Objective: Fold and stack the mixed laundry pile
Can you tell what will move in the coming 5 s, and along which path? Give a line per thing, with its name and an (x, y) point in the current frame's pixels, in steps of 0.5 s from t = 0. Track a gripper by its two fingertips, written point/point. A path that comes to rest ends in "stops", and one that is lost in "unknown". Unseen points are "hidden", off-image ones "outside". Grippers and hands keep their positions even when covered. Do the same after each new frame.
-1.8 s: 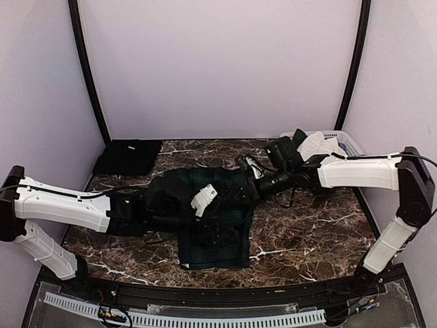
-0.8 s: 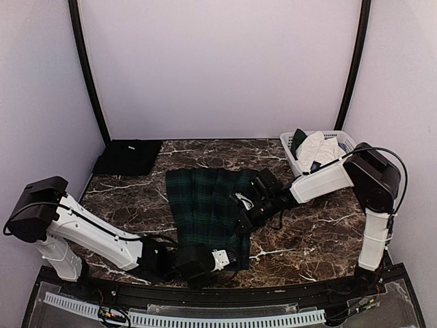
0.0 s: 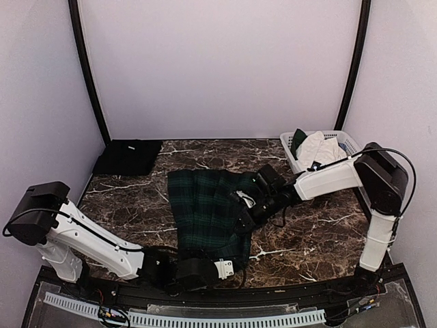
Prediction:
dark green plaid garment: (213, 215) (216, 225) (217, 230) (217, 234) (217, 235) (217, 236) (217, 235) (218, 232) stops
robot's left gripper: (214, 254)/(214, 255) (211, 268)/(211, 269) (210, 262)/(210, 263) (216, 221)/(217, 222) (220, 212)/(220, 213) (221, 212)/(221, 212) (222, 211)/(222, 212) (221, 204)/(221, 206) (222, 203)/(223, 208) (209, 177)/(216, 192) (203, 183)/(219, 195)
robot's right gripper: (231, 232)/(234, 232) (225, 186)/(232, 184) (221, 199)/(227, 197) (217, 216)/(220, 214) (213, 223)/(215, 222) (213, 214)/(217, 213) (220, 190)/(222, 190) (219, 210)/(219, 210) (219, 212)/(220, 212) (235, 160)/(243, 161) (239, 176)/(245, 175)

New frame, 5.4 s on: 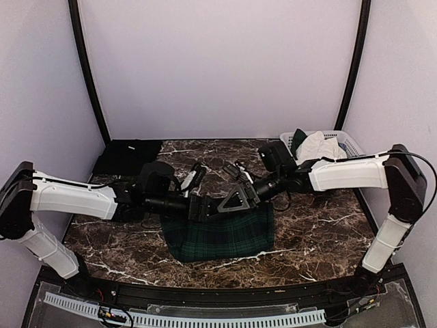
dark green plaid garment: (218, 230) (218, 224) (218, 218) (218, 215) (218, 216) (219, 216) (220, 214) (218, 213) stops
robot's left gripper: (211, 213)/(227, 213) (205, 214)/(219, 207) (192, 197)/(206, 189) (148, 183)/(165, 169) (140, 208)/(157, 193) (143, 223)/(159, 205) (153, 221)/(165, 201) (166, 222)/(177, 201) (176, 221)/(185, 199) (184, 221)/(193, 200) (192, 212)/(198, 201)
robot's right gripper: (219, 210)/(225, 213) (229, 210)/(236, 215) (232, 200)/(240, 203) (189, 211)/(197, 203) (173, 237)/(180, 228) (179, 237)/(180, 236) (181, 231)/(182, 230) (179, 222)/(180, 221) (176, 218)/(177, 217) stops

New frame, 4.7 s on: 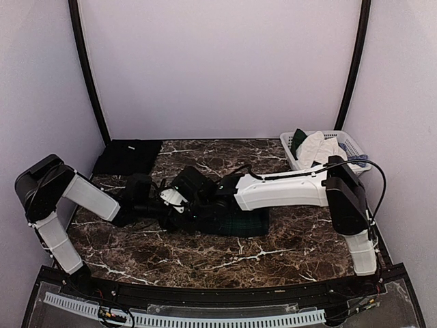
dark green plaid garment: (217, 212) (220, 208) (215, 190) (188, 159) (168, 142) (154, 137) (143, 140) (139, 150) (136, 154) stops
robot's left gripper: (187, 222)/(197, 202) (195, 205)/(196, 203) (189, 184)/(190, 183) (171, 146)/(173, 146) (148, 123)/(150, 123) (143, 122)/(145, 122) (128, 124)/(129, 124) (118, 141)/(120, 141) (107, 146)/(118, 149) (89, 142)/(104, 142) (101, 124)/(114, 123)
robot's right gripper: (176, 220)/(176, 219) (179, 216)/(182, 212) (192, 199)/(208, 181) (220, 199)/(237, 184) (220, 199)/(237, 184) (220, 199)/(237, 185) (214, 200)/(231, 186) (211, 204)/(227, 189) (212, 205)/(228, 191) stops

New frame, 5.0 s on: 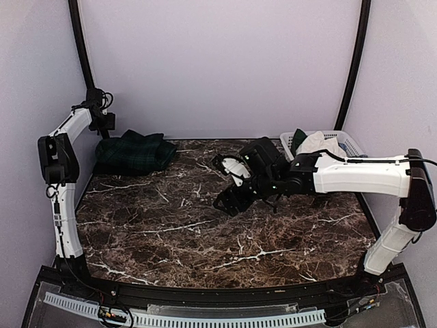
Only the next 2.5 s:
robot's left gripper: (101, 126)/(114, 126) (106, 148)/(109, 148) (96, 156)/(100, 156) (91, 128)/(113, 124) (131, 119)/(155, 114) (164, 173)/(189, 174)
robot's right gripper: (215, 205)/(231, 191) (215, 205)/(231, 191) (215, 206)/(231, 191) (237, 175)/(259, 164) (285, 152)/(307, 150) (292, 168)/(313, 168)

